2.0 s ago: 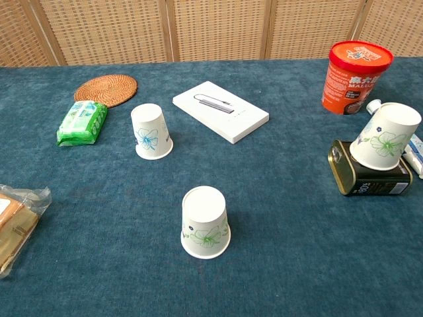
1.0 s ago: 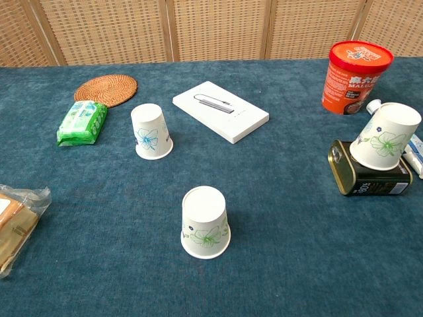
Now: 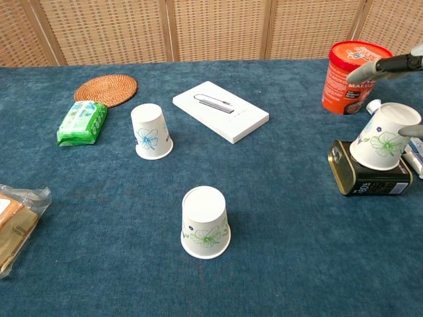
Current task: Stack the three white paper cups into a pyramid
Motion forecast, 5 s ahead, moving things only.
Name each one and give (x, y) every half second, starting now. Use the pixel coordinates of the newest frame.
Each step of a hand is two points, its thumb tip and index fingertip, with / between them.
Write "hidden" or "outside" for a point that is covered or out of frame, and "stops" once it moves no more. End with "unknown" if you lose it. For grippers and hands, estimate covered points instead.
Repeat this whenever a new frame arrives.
white paper cup with green flower: (385, 136) (385, 136) (386, 136) (386, 135) (371, 132) (310, 126) (267, 134) (263, 141) (270, 151) stops
right robot hand: (400, 132)/(348, 79) (397, 142)/(348, 95) (394, 140)/(355, 113) (393, 137)/(362, 126) (379, 134)/(347, 124) (318, 127)/(287, 120) (272, 135)/(245, 129) (266, 143)/(241, 133) (279, 149)/(243, 124) (301, 120)/(261, 87) (355, 68)/(338, 25)

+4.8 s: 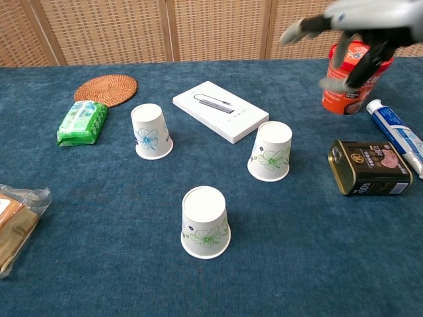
white paper cup with green flower: (206, 223) (206, 223) (206, 223) (206, 223) (206, 223) (206, 223) (200, 224) (174, 201) (165, 169) (181, 155) (199, 153)
left robot hand: outside outside outside (148, 230)/(216, 170) (193, 245)/(255, 189) (200, 248)/(247, 209) (207, 242)/(231, 223) (186, 213)/(201, 201) (177, 178)/(192, 164) (192, 162)/(206, 146) (210, 160)/(221, 144)
right robot hand: (321, 83)/(282, 42) (408, 44)/(422, 0) outside outside outside outside outside outside outside outside outside

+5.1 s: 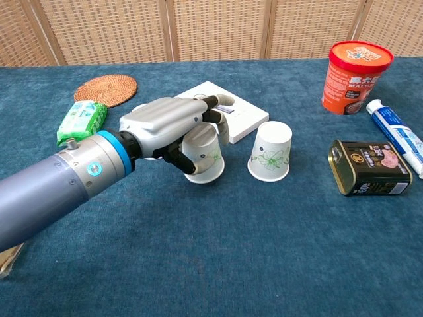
white paper cup with green flower: (203, 153) (215, 157) (225, 146) (229, 141) (227, 144) stops
left robot hand: (213, 160)/(224, 143) (225, 163)/(237, 146) (228, 169)/(247, 140) (231, 172)/(253, 131) (231, 167)/(252, 117) (228, 155)/(250, 99) (189, 131)/(221, 73) (119, 124)/(160, 73) (112, 132)/(149, 89) (134, 135)/(166, 96) (141, 137)/(168, 107)

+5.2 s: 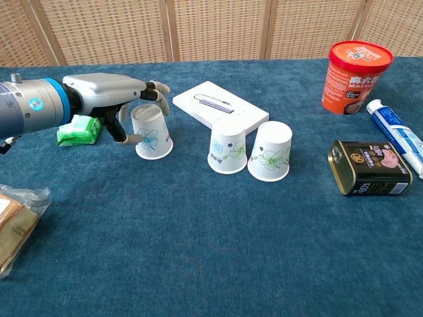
white paper cup with blue flower: (151, 131) (150, 134) (152, 121) (175, 92) (210, 87) (238, 97) (244, 102) (250, 105) stops
left robot hand: (143, 138)/(167, 114) (147, 137)/(166, 121) (147, 123)/(167, 107) (168, 93)/(191, 75) (205, 87)/(229, 69) (235, 98)/(257, 82) (241, 102)/(264, 85) (246, 105)/(271, 85) (250, 102)/(281, 68) (242, 95)/(281, 44) (160, 81)/(206, 20)

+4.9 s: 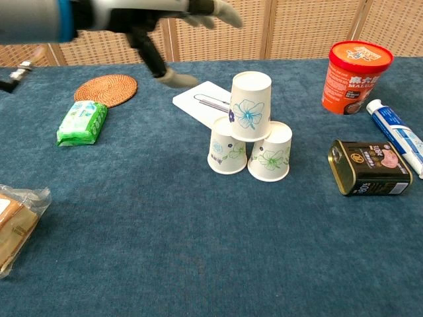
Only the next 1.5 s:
left robot hand: (196, 82)/(241, 25) (15, 80)/(67, 1) outside outside

